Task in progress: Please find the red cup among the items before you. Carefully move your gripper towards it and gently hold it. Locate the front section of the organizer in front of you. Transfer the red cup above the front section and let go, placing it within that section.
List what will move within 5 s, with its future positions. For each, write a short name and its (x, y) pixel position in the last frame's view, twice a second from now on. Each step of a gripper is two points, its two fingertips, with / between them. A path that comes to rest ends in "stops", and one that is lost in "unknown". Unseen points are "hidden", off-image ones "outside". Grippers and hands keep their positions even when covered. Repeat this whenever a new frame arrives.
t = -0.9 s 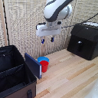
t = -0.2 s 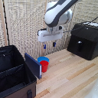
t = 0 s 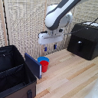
red cup: (44, 66) (44, 66) (44, 66) (44, 66) (45, 66) (47, 65) (47, 57) (48, 47) (45, 38) (36, 38) (24, 45)
gripper: (55, 48)/(47, 50) (55, 54)/(47, 56) (54, 59)/(46, 61) (54, 65)/(46, 67) (53, 66)/(48, 68) (51, 66)/(50, 66) (52, 57)/(52, 57) (53, 46)/(53, 46) (50, 39)/(50, 39) (42, 38)/(41, 38) (30, 46)/(30, 46)

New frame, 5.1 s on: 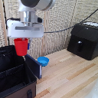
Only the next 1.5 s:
red cup: (21, 47) (12, 61) (16, 71) (17, 73)
gripper: (28, 47)/(28, 47) (20, 61)/(19, 61) (23, 69)/(23, 69) (24, 70)/(23, 71)

